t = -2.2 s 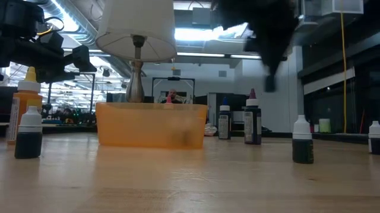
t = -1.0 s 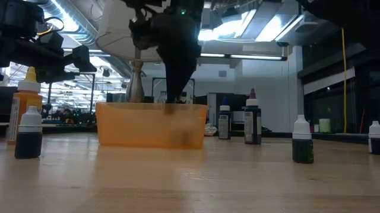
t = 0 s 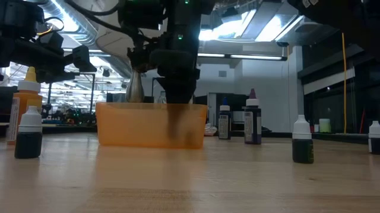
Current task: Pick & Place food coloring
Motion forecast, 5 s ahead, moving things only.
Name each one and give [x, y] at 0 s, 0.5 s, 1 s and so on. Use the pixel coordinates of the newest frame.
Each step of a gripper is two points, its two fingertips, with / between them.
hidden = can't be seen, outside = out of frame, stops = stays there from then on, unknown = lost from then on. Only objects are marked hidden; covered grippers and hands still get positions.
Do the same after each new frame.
small dark bottle with white label: [376, 138] [376, 138] [376, 138] [376, 138] [376, 138] [376, 138] [376, 138] [376, 138] [374, 138] [370, 138] [346, 124]
robot's right gripper: [167, 127]/[169, 127] [170, 136]/[172, 135] [168, 125]/[172, 124] [184, 87]/[191, 89] [240, 79]/[251, 81] [301, 95]/[317, 95] [348, 132]/[366, 129] [367, 149]/outside [369, 149]/outside [368, 149]/[375, 148] [353, 134]/[356, 134]

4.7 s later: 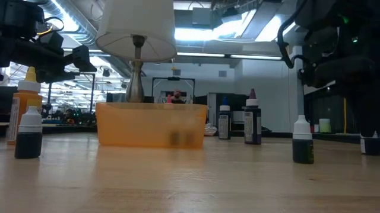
small dark bottle with white label: [369, 138] [330, 114] [277, 89] [218, 75] [197, 95] [186, 123] [183, 132] stops
robot's right gripper: [369, 148]/[373, 148] [328, 120]/[329, 121] [270, 89]/[271, 90] [210, 71]/[212, 73] [186, 98]/[188, 98] [181, 122]/[184, 122] [182, 132]/[184, 131] [183, 133]/[187, 131] [185, 111]/[190, 111] [191, 79]/[200, 84] [219, 56]/[231, 69]

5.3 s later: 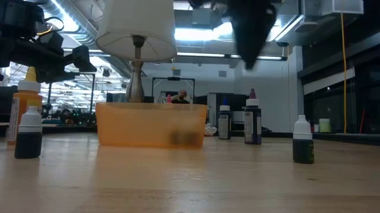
small dark green dropper bottle: [303, 140] [303, 140] [303, 140] [303, 140] [296, 128] [258, 94] [214, 65] [179, 78] [162, 101] [164, 123] [166, 132]
robot's right gripper: [247, 70]/[253, 81] [290, 129]/[290, 125] [295, 146]/[294, 142] [295, 145]/[295, 143] [291, 136]/[291, 135] [250, 81]/[251, 83] [212, 66]/[215, 68] [174, 79]/[176, 80] [153, 93]/[156, 94] [156, 124]/[158, 124] [160, 130]/[163, 129]

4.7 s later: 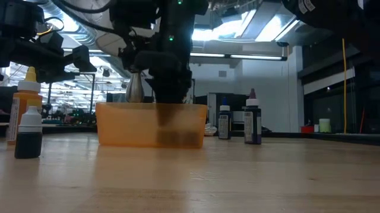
robot's right gripper: [159, 129]/[161, 129] [159, 128]/[164, 126] [159, 96]/[166, 97] [181, 76]/[188, 85] outside/[313, 75] outside outside outside outside outside [263, 54]/[257, 57]

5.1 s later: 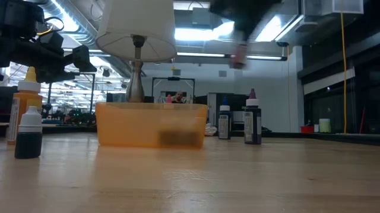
small reddish dropper bottle: [240, 53] [159, 66] [154, 112] [160, 132] stops
robot's right gripper: [234, 48]/[230, 51] [155, 66]/[157, 68] [152, 111]/[153, 111] [156, 130]/[158, 129] [156, 129]/[161, 128] [147, 105]/[154, 106] [166, 65]/[171, 74] [255, 32]/[256, 59] [351, 49]/[354, 71] outside outside

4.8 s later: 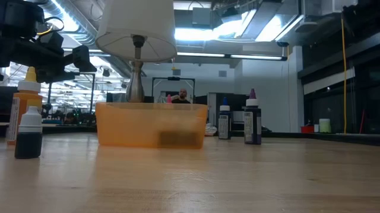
large red-orange food coloring bottle: hidden hidden hidden hidden [288, 51] [223, 61] [191, 86] [191, 101] [192, 115] stops
robot's right gripper: outside outside outside outside/[371, 65] [287, 35]/[282, 44] [203, 42]/[206, 48] [187, 82]/[191, 84] [186, 107]/[190, 108] [189, 108]/[197, 108] [189, 77]/[201, 80] [212, 62]/[227, 65]

